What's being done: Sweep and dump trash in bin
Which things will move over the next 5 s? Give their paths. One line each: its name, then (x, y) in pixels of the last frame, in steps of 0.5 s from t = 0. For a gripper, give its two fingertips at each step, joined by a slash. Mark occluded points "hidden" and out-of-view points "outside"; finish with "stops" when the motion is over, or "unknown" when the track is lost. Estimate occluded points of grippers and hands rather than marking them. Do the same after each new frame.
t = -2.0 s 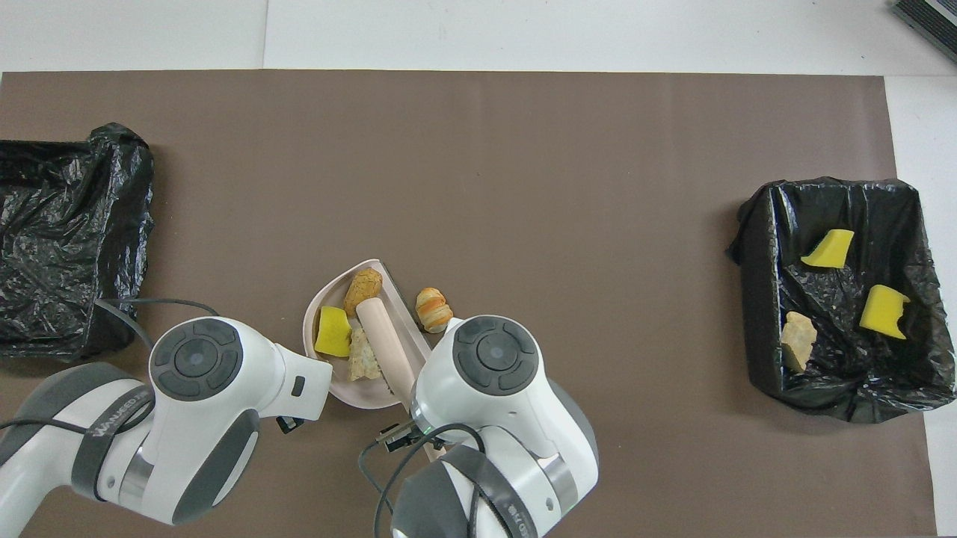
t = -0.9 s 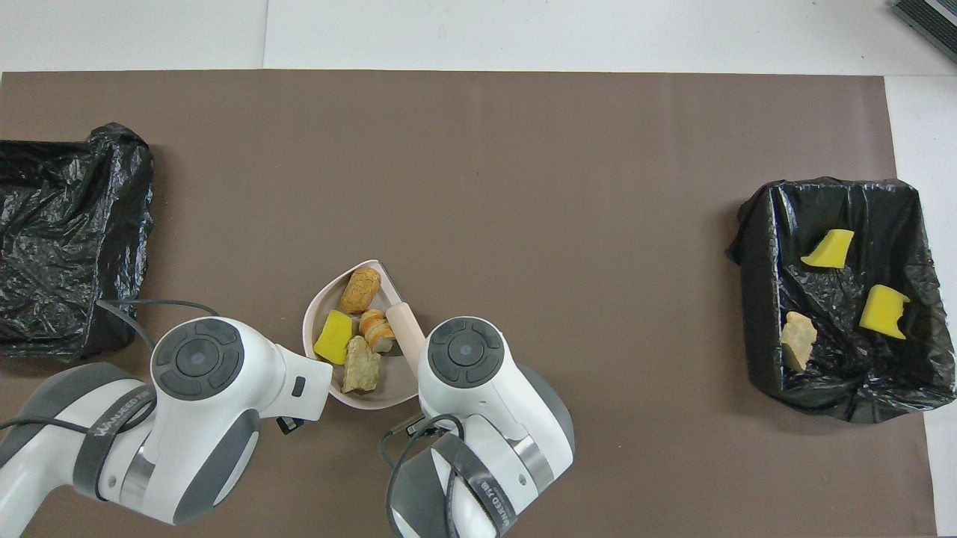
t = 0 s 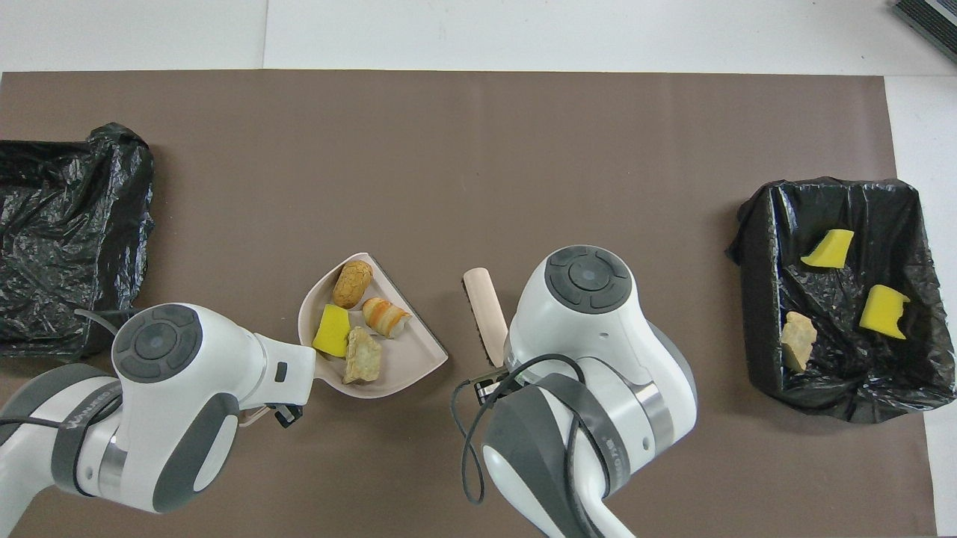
pale pink dustpan: (359, 333) (349, 298) (327, 246) (254, 183) (176, 180) (94, 191) (17, 225) (4, 275) hidden hidden hidden
beige hand brush: (498, 348) (495, 388) (451, 424) (424, 447) stops
orange striped bread roll: (384, 315) (373, 278) (346, 220) (275, 156) (209, 166) (128, 189) (51, 229) hidden (3, 239) (53, 287) (60, 293)
golden brown nugget: (351, 282) (332, 247) (298, 197) (219, 136) (155, 128) (82, 136) (19, 166) hidden (2, 173) (70, 193) (79, 196)
pale bread chunk: (362, 356) (354, 320) (340, 264) (271, 203) (187, 206) (90, 222) (4, 254) hidden hidden (85, 239) (85, 239)
yellow sponge piece: (332, 330) (320, 298) (300, 251) (227, 190) (147, 184) (58, 189) (0, 206) hidden hidden hidden hidden
robot's left gripper: (290, 394)/(279, 378) (285, 367)/(271, 354) (283, 327)/(266, 317) (213, 258)/(193, 251) (88, 258)/(71, 244) outside outside outside outside outside outside
robot's right gripper: (524, 397)/(508, 401) (519, 453)/(501, 456) (469, 481)/(452, 483) (436, 499)/(420, 500) (463, 490)/(417, 492) (539, 398)/(472, 412) (610, 314)/(544, 344) (725, 259)/(657, 286) (853, 239)/(780, 250) (938, 241)/(860, 243) (923, 253)/(844, 257)

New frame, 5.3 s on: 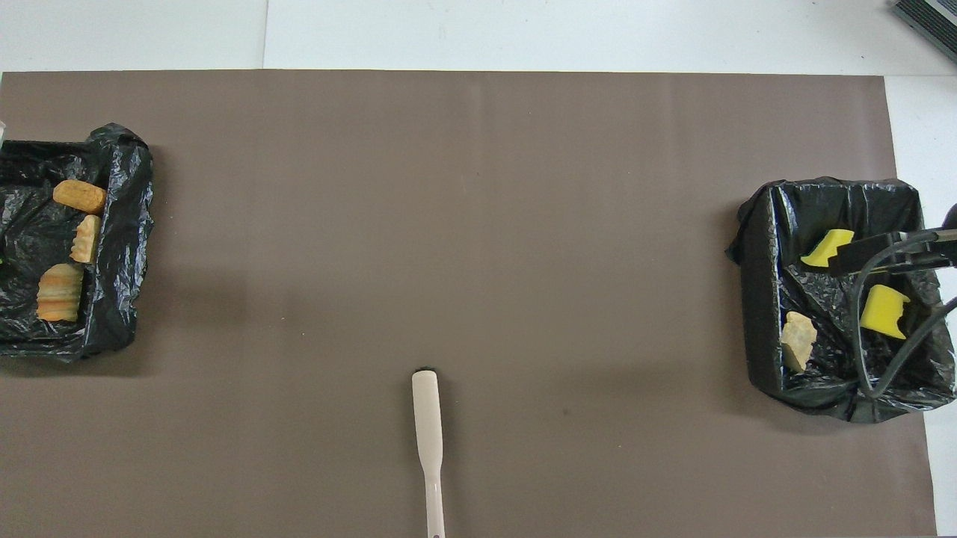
pale pink dustpan: hidden (37, 153) (92, 126) (232, 166) (368, 192) (426, 211) (440, 227) stops
robot's left gripper: outside outside outside (192, 258)/(169, 250) (367, 274)/(346, 271) (421, 281)/(403, 277) (431, 296)/(413, 293) (437, 298)/(418, 296) (427, 276)/(372, 274) (301, 238)/(238, 245) (186, 260)/(117, 262)

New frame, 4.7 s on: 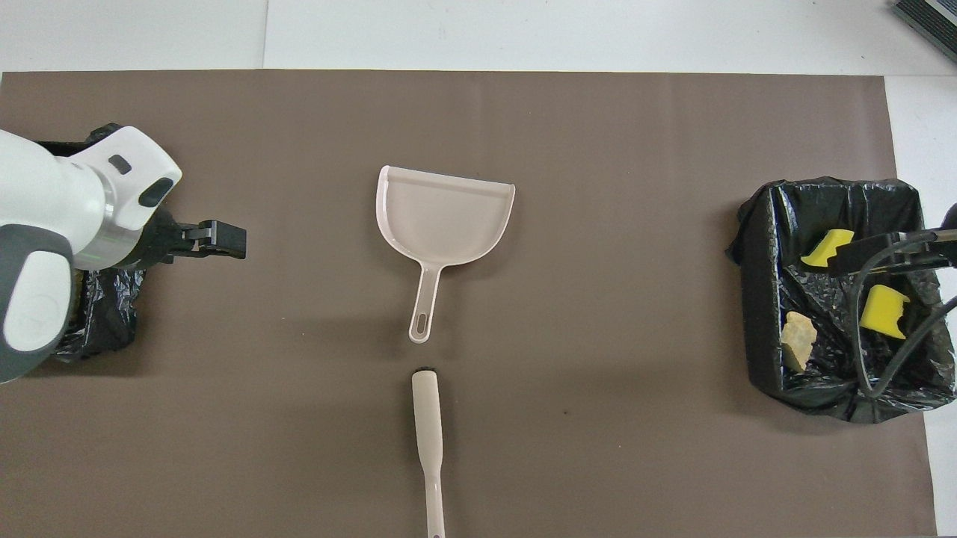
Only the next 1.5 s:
robot's left gripper: (242, 247)/(174, 252) (158, 262)/(85, 266) (95, 286)/(7, 288) (95, 279)/(7, 282)

